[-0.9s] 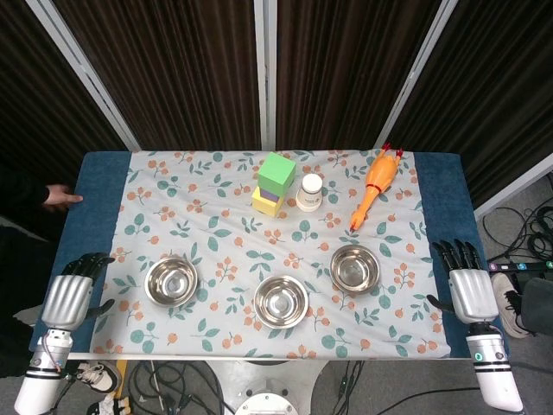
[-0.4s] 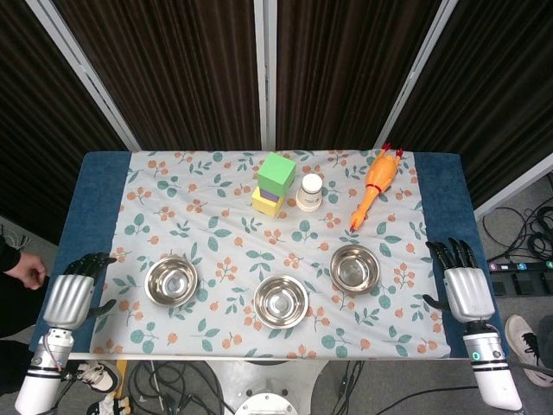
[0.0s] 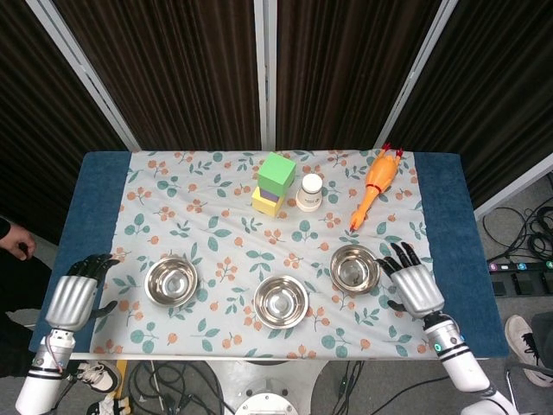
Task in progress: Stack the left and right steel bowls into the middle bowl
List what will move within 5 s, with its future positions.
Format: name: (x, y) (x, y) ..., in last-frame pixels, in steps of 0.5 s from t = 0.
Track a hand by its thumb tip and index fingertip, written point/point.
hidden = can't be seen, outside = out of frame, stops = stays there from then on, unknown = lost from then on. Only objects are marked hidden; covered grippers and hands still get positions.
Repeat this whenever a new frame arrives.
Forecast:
steel bowl: (355, 269) (355, 269) (355, 269) (357, 266) (347, 265) (313, 275) (284, 292) (277, 299) stops
left robot hand: (117, 303)/(119, 260) (112, 301)/(112, 259) (111, 301)/(111, 259) (111, 302)/(112, 260) (110, 301)/(111, 259) (105, 299)/(104, 257) (101, 300)/(98, 258) (102, 299)/(99, 258) (121, 310)/(130, 270) (145, 320)/(162, 288) (163, 309)/(177, 289)
right robot hand: (388, 302)/(377, 259) (362, 302)/(348, 267) (356, 295)/(347, 269) (355, 292)/(349, 267) (344, 292)/(338, 266) (311, 302)/(305, 275) (289, 317)/(278, 289) (300, 324)/(274, 293) (325, 287)/(306, 252) (349, 264)/(339, 223) (362, 259)/(354, 216)

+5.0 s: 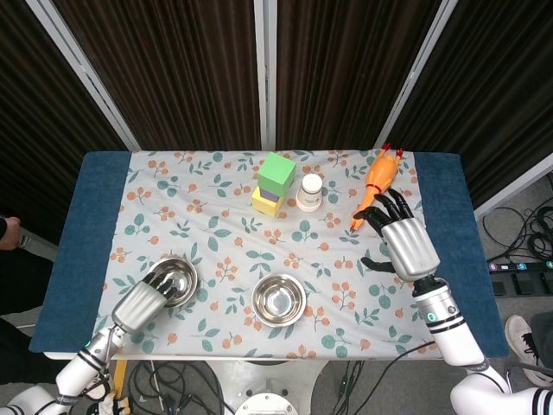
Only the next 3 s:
steel bowl: (171, 281) (174, 279) (180, 280) (212, 291) (262, 303) (281, 298) (282, 298)
left robot hand: (162, 310)/(176, 290) (169, 305)/(180, 286) (176, 306)/(186, 287) (208, 317)/(218, 298) (254, 327)/(266, 310) (269, 321)/(284, 306) (219, 302)/(240, 276)
right robot hand: (361, 259)/(353, 216) (369, 258)/(363, 214) (374, 256)/(369, 211) (385, 249)/(384, 200) (400, 238)/(406, 188) (409, 237)/(417, 186) (406, 246)/(412, 196)

